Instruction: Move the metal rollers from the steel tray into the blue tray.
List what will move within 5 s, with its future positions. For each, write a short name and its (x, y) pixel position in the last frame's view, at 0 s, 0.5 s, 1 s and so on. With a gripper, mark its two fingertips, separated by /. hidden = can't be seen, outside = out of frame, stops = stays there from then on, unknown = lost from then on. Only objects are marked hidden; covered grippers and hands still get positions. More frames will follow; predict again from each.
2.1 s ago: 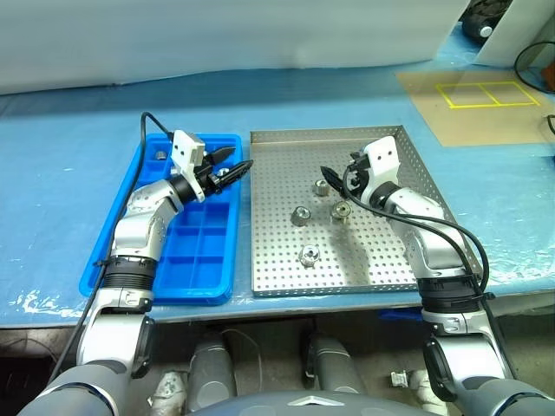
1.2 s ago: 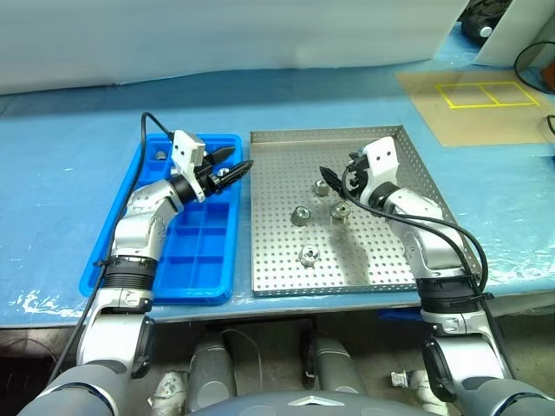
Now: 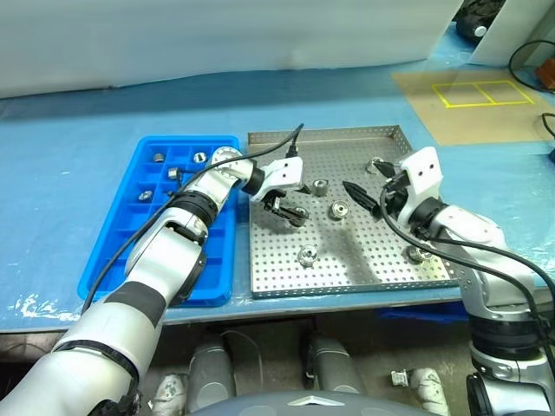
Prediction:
metal roller: (299, 216) (297, 215) (296, 205) (296, 189) (254, 158) (180, 173) (136, 206) (146, 222) (149, 233) (137, 243) (125, 252)
metal roller: (307, 256) (305, 255) (303, 255) (302, 255) (308, 256) (322, 259) (326, 259) (325, 259) (323, 258) (314, 256) (305, 254)
metal roller: (338, 211) (336, 210) (333, 209) (332, 209) (340, 210) (358, 214) (362, 215) (361, 216) (358, 216) (346, 212) (334, 209)
left gripper: (312, 192)/(308, 218) (308, 207)/(304, 229) (307, 198)/(305, 218) (310, 180)/(306, 200) (269, 146)/(272, 167) (190, 159)/(199, 179) (145, 187)/(159, 205) (155, 188)/(171, 211) (185, 181)/(199, 208) (236, 202)/(240, 231) (287, 224)/(282, 254)
right gripper: (372, 162)/(343, 181) (371, 189)/(342, 211) (366, 191)/(338, 215) (364, 181)/(334, 205) (322, 174)/(302, 203) (271, 166)/(261, 200) (263, 171)/(255, 206) (270, 172)/(260, 206) (284, 176)/(272, 207) (321, 183)/(301, 211) (357, 190)/(330, 214)

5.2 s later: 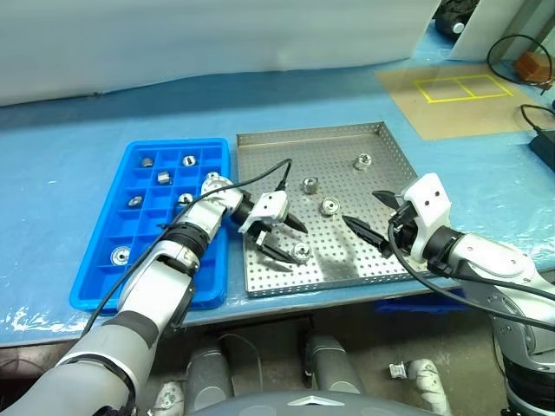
metal roller: (121, 256) (122, 256) (122, 257) (122, 258) hidden hidden (138, 241) (142, 236) (146, 231) hidden (142, 234)
metal roller: (301, 253) (301, 253) (300, 252) (297, 247) (273, 226) (248, 205) (220, 197) (193, 209) (166, 220) (172, 203) (176, 206)
metal roller: (330, 207) (330, 207) (329, 207) (329, 207) (335, 209) (342, 211) hidden hidden hidden hidden hidden
metal roller: (310, 185) (310, 185) (310, 185) (310, 186) (317, 187) (323, 188) hidden hidden hidden hidden hidden
left gripper: (308, 232)/(298, 263) (315, 239)/(307, 270) (318, 240)/(311, 270) (312, 237)/(308, 261) (286, 215)/(285, 238) (259, 193)/(261, 215) (231, 184)/(238, 204) (202, 196)/(212, 213) (174, 208)/(186, 223) (177, 190)/(189, 204) (181, 184)/(196, 201)
right gripper: (372, 192)/(342, 216) (374, 191)/(343, 214) (369, 209)/(343, 236) (358, 226)/(337, 256) (337, 215)/(320, 246) (316, 204)/(303, 236) (295, 197)/(285, 231) (289, 199)/(281, 233) (283, 201)/(277, 235) (286, 204)/(279, 239) (288, 206)/(280, 240)

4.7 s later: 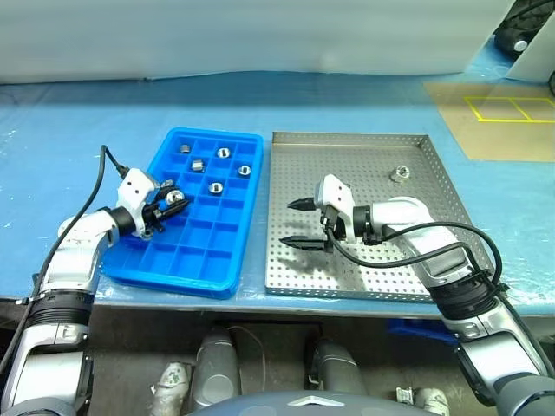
metal roller: hidden (142, 234) (142, 234) hidden (120, 249) hidden (123, 248) (122, 250) (122, 251) (112, 260) (100, 270)
metal roller: (175, 199) (176, 210) (176, 208) hidden hidden hidden hidden (157, 220) (157, 222) (146, 229) (134, 236)
metal roller: hidden hidden hidden (343, 209) (335, 208) (335, 208) (338, 209) (337, 209) (337, 208) (325, 205) (317, 204)
left gripper: (179, 186)/(191, 200) (182, 182)/(199, 202) (160, 144)/(180, 164) (253, 178)/(265, 203) (279, 182)/(286, 211) (275, 181)/(283, 210) (274, 189)/(283, 218) (294, 195)/(302, 225) (324, 180)/(332, 208) (330, 198)/(341, 231) (334, 188)/(345, 214)
right gripper: (287, 205)/(279, 240) (289, 206)/(280, 240) (293, 181)/(278, 212) (332, 174)/(309, 198) (346, 195)/(323, 215) (345, 199)/(321, 218) (367, 194)/(343, 216) (386, 192)/(359, 215) (387, 187)/(356, 209) (401, 197)/(367, 218) (404, 201)/(369, 222)

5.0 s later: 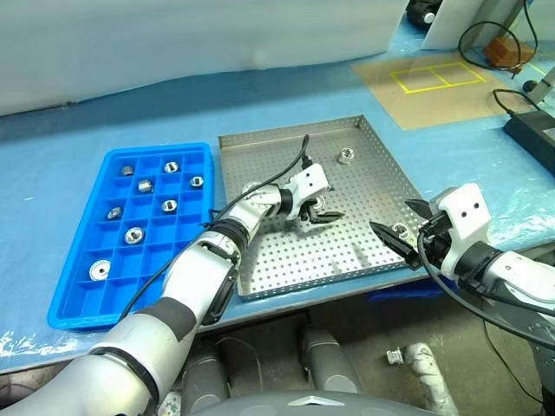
metal roller: (100, 270) (96, 274) (95, 279) (90, 283) (134, 246) hidden hidden hidden hidden hidden (143, 235)
metal roller: (134, 236) (131, 238) (128, 243) (124, 245) (169, 218) hidden (179, 210) stops
metal roller: (317, 204) (313, 204) (311, 205) (286, 191) (219, 181) (176, 220) (168, 240) (193, 231) (192, 230) (193, 234) (197, 235)
left gripper: (334, 188)/(345, 214) (321, 193)/(331, 214) (317, 196)/(325, 213) (297, 181)/(300, 202) (231, 169)/(236, 191) (188, 208)/(192, 231) (180, 228)/(187, 248) (203, 220)/(210, 238) (202, 216)/(210, 235) (204, 210)/(216, 237) (210, 163)/(226, 193)
right gripper: (404, 201)/(369, 222) (401, 200)/(366, 221) (400, 195)/(364, 216) (353, 178)/(328, 206) (278, 166)/(265, 199) (249, 176)/(243, 213) (253, 179)/(246, 214) (258, 180)/(251, 215) (265, 179)/(256, 213) (266, 179)/(256, 213) (275, 175)/(264, 207)

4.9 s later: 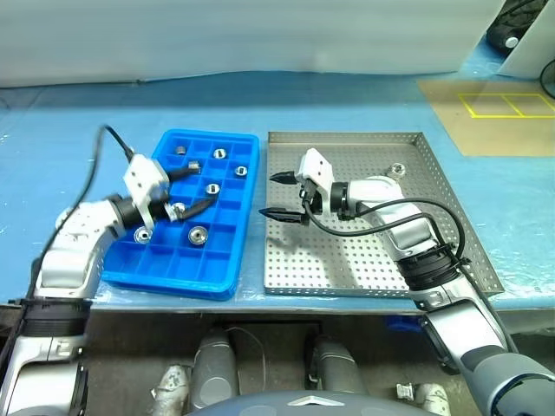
metal roller: (143, 235) (139, 238) (122, 250) hidden hidden (121, 250) hidden (157, 225) stops
metal roller: (177, 210) (177, 210) hidden hidden hidden (156, 221) (164, 215) (186, 205) (191, 203) stops
metal roller: (198, 236) (194, 234) hidden (177, 243) (176, 243) (175, 244) (182, 240) hidden hidden hidden hidden
metal roller: hidden hidden (318, 186) (319, 186) (315, 181) (308, 172) (247, 174) (193, 208) (184, 220) (185, 224) (186, 230)
left gripper: (201, 169)/(217, 198) (247, 149)/(264, 178) (286, 160)/(300, 189) (268, 163)/(283, 191) (245, 164)/(259, 193) (215, 164)/(227, 195) (172, 180)/(191, 210) (138, 218)/(164, 247) (135, 216)/(162, 245) (140, 203)/(166, 231) (142, 198)/(168, 226)
right gripper: (269, 178)/(258, 211) (306, 167)/(290, 196) (352, 169)/(327, 189) (330, 175)/(308, 190) (319, 171)/(299, 185) (310, 162)/(293, 175) (237, 165)/(230, 185) (180, 202)/(178, 223) (173, 213)/(169, 235) (176, 217)/(171, 239) (179, 222)/(174, 244)

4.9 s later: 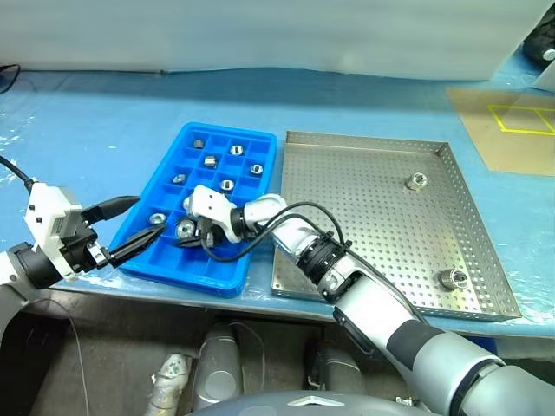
metal roller: (157, 221) (154, 221) (151, 223) (148, 223) (145, 224) (163, 215) (180, 206) (171, 211) (160, 217) (140, 229) (113, 245)
metal roller: (191, 204) (191, 204) (186, 205) (184, 205) (181, 206) hidden (216, 193) (207, 197) (196, 200) (190, 202) (148, 221)
metal roller: (186, 230) (188, 231) (162, 185) (168, 205) (174, 225) (176, 228) (179, 227) (174, 236) (168, 246) (164, 252) hidden
left gripper: (141, 198)/(167, 225) (143, 202)/(168, 231) (161, 187)/(186, 216) (141, 189)/(167, 218) (121, 192)/(149, 219) (113, 205)/(145, 231) (118, 209)/(151, 235) (144, 193)/(171, 220) (174, 172)/(195, 201) (227, 165)/(240, 195) (306, 179)/(309, 212)
right gripper: (179, 222)/(173, 244) (181, 222)/(176, 244) (147, 175)/(140, 200) (157, 196)/(151, 220) (167, 217)/(162, 239) (169, 220)/(163, 243) (173, 218)/(166, 241) (184, 189)/(176, 217) (197, 152)/(188, 187) (257, 134)/(241, 168) (378, 153)/(349, 178)

